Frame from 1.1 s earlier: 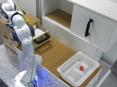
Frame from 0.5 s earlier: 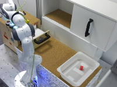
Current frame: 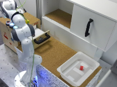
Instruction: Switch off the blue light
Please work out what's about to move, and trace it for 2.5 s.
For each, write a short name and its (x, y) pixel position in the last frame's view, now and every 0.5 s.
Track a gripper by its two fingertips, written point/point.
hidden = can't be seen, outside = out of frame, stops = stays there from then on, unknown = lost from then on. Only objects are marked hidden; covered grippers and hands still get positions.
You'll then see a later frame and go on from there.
gripper: (12, 19)/(12, 19) (13, 16)/(13, 16) (14, 14)/(10, 16) (16, 13)/(10, 16) (22, 13)/(15, 15) (30, 15)/(23, 15)

